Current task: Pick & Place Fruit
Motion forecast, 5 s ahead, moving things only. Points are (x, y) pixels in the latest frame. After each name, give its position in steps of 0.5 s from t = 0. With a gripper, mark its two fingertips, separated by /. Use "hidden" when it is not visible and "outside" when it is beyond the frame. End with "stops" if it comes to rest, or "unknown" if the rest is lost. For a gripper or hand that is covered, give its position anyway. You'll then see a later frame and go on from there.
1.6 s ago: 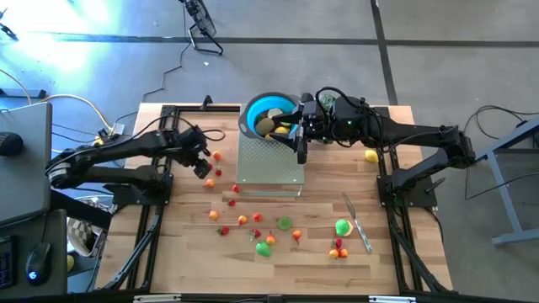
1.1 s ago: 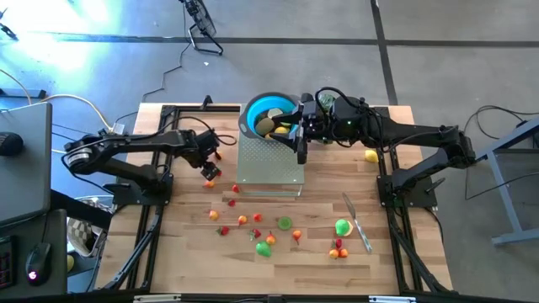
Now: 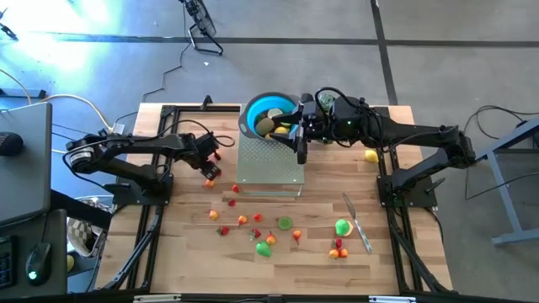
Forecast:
red strawberry: hidden hidden hidden hidden (206, 153) (200, 127) (203, 117) (224, 114) (244, 111) (252, 107) (256, 107)
robot's left gripper: (206, 164)/(211, 169) (211, 162)/(217, 167) (211, 163)/(216, 167) (207, 164)/(211, 168) (205, 155)/(209, 158) (200, 125)/(203, 128) (206, 118)/(209, 122) (226, 117)/(228, 121) (246, 111)/(248, 115) (252, 105)/(256, 108) (254, 104)/(260, 110)

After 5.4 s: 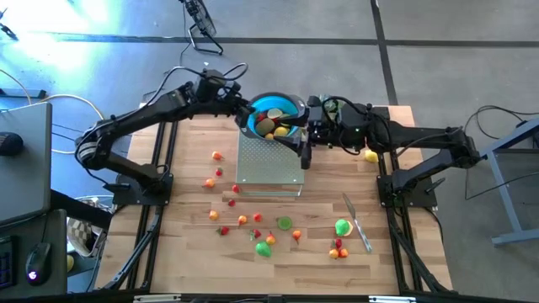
robot's left gripper: (249, 103)/(255, 109) (223, 125)/(224, 126) (211, 154)/(211, 154) (204, 177)/(204, 177) (202, 186)/(202, 186) (201, 186)/(201, 186) (199, 183)/(203, 191) (197, 184)/(205, 197) (199, 184)/(208, 196) (205, 192)/(215, 203) (204, 187)/(215, 197)
robot's right gripper: (276, 137)/(279, 121) (277, 140)/(280, 124) (278, 142)/(280, 126) (279, 145)/(281, 130) stops

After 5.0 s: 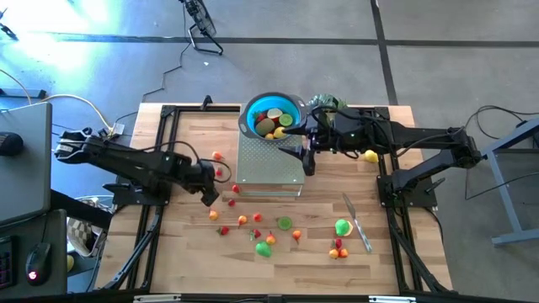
robot's left gripper: (204, 187)/(215, 197) (205, 180)/(215, 189) (202, 173)/(213, 182) (201, 176)/(212, 185) (202, 175)/(213, 185) (202, 176)/(213, 185) (205, 176)/(215, 185) (203, 178)/(213, 187) (206, 177)/(216, 186) (204, 180)/(215, 188) (208, 181)/(216, 187)

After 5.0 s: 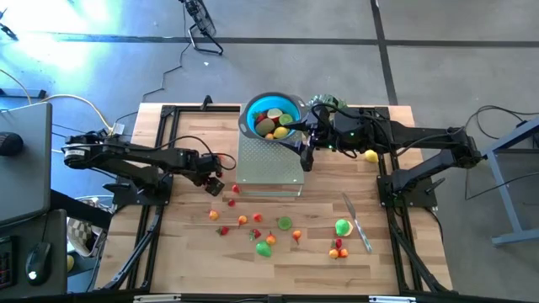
yellow-orange cherry: hidden hidden hidden hidden hidden (237, 136) (251, 120) (261, 114) (260, 117) stops
robot's left gripper: (208, 181)/(216, 187) (209, 182)/(214, 186) (206, 183)/(211, 187) (213, 181)/(217, 185) (224, 165)/(226, 170) (241, 136)/(243, 142) (252, 116)/(255, 121) (260, 114)/(264, 118) (256, 112)/(261, 116) (254, 110)/(261, 116) (231, 116)/(235, 119)
robot's right gripper: (280, 141)/(285, 127) (280, 141)/(285, 127) (280, 141)/(285, 127) (280, 141)/(285, 127) (281, 142)/(285, 127) (281, 138)/(287, 124) (286, 131)/(293, 117) (295, 122)/(303, 108) (297, 114)/(306, 101) stops

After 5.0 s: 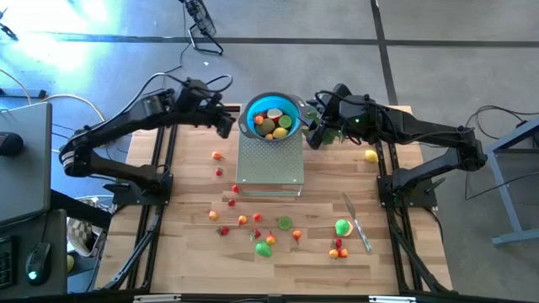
robot's left gripper: (231, 116)/(235, 119) (213, 128)/(217, 131) (205, 142)/(210, 144) (206, 154)/(211, 155) (207, 150)/(211, 151) (208, 151)/(212, 152) (209, 149)/(219, 151) (209, 149)/(221, 151) (209, 149)/(221, 151) (213, 146)/(223, 153) (212, 147)/(217, 158)

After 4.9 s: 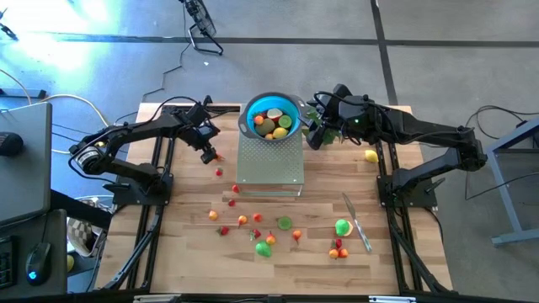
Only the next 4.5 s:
robot's left gripper: (212, 147)/(218, 157) (212, 143)/(217, 157) (213, 150)/(216, 163) (216, 148)/(220, 161) (217, 149)/(220, 161) (216, 153)/(218, 160) (217, 155)/(219, 160) (217, 155)/(219, 160) (215, 157)/(217, 162) (214, 144)/(216, 149)

